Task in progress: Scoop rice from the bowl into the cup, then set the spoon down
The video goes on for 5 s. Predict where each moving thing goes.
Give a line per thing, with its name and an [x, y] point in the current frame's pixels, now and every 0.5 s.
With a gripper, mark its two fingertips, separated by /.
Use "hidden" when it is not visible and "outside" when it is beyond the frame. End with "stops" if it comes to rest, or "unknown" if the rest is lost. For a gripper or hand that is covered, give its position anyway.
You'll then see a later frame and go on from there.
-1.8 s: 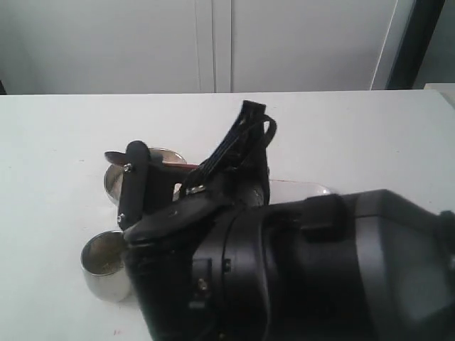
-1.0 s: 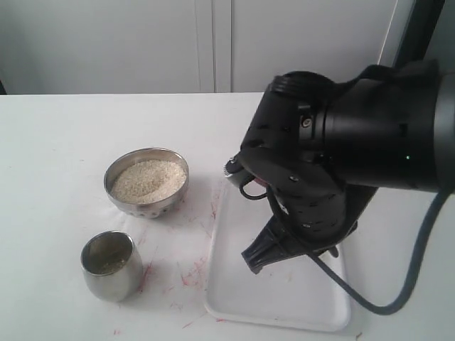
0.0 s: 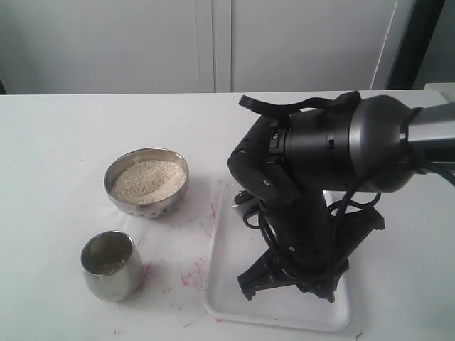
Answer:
robot's right gripper: [345, 224]/[354, 221] [329, 220]/[337, 217] [336, 216]/[343, 214] [330, 219]/[337, 216] [329, 222]/[336, 219] [327, 222]/[337, 218] [321, 226]/[341, 219] [312, 201]/[333, 195] [288, 129]/[303, 126] [261, 53]/[263, 53] [312, 4]/[312, 4]

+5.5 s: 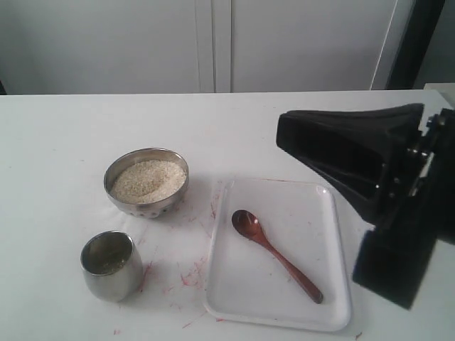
robot's right gripper: [344, 46]/[344, 46] [372, 97]/[372, 97] [369, 158]/[369, 158] [354, 215]/[354, 215] [350, 231]/[350, 231] [349, 241]/[350, 241] [370, 231]/[370, 230] outside outside outside outside

